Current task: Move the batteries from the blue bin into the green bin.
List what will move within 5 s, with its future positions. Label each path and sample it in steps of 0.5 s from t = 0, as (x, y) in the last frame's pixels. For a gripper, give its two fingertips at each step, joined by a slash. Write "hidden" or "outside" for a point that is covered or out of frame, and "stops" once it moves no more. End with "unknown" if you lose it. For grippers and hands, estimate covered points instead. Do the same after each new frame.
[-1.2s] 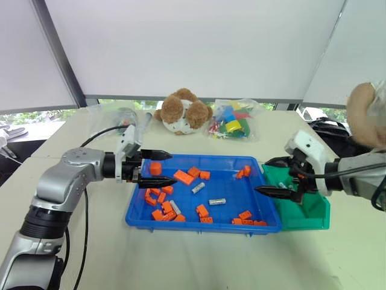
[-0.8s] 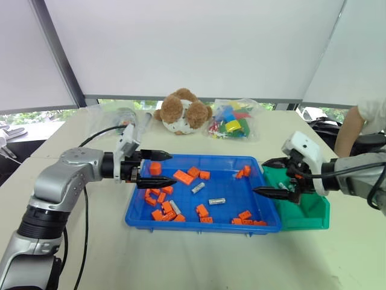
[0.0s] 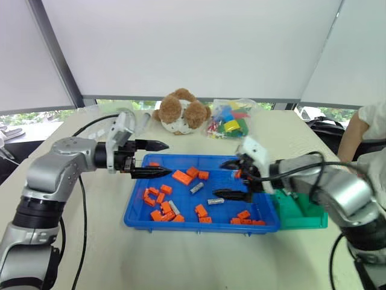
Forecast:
silver battery: (174, 207) (174, 207) (174, 207) (173, 207) (173, 204) (172, 201) (177, 198) (225, 188) (286, 182) (286, 196) hidden
orange toy brick: (178, 219) (175, 219) (171, 220) stops
left gripper: (169, 147)/(173, 172) (168, 149)/(172, 174) (167, 151)/(172, 176) (165, 152)/(171, 178) (166, 152)/(172, 178) (167, 152)/(173, 177) (168, 151)/(174, 176) (171, 151)/(177, 176) stops
right gripper: (219, 166)/(212, 192) (201, 178)/(193, 201) (190, 187)/(183, 209) (179, 196)/(172, 217) (181, 193)/(176, 213) (179, 191)/(175, 210) (181, 192)/(177, 204) (229, 186)/(226, 191) (275, 175)/(269, 182) (235, 169)/(222, 184) (209, 177)/(195, 192)

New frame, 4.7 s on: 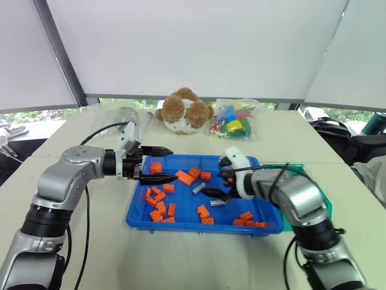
silver battery: (199, 188) (198, 188) (196, 188) (223, 177) (269, 179) (289, 188) (287, 192) hidden hidden (283, 189) (286, 192)
silver battery: (218, 202) (217, 202) (216, 202) (218, 202) (217, 202) (217, 202) (216, 202) (215, 202) (219, 189) (265, 177) (290, 199)
right gripper: (217, 175)/(201, 190) (204, 178)/(191, 193) (197, 182)/(185, 195) (224, 173)/(215, 182) (271, 175)/(260, 181) (275, 167)/(259, 181) (238, 174)/(230, 196) (217, 188)/(218, 210) (219, 183)/(219, 195) (267, 175)/(265, 181) (295, 172)/(287, 189)

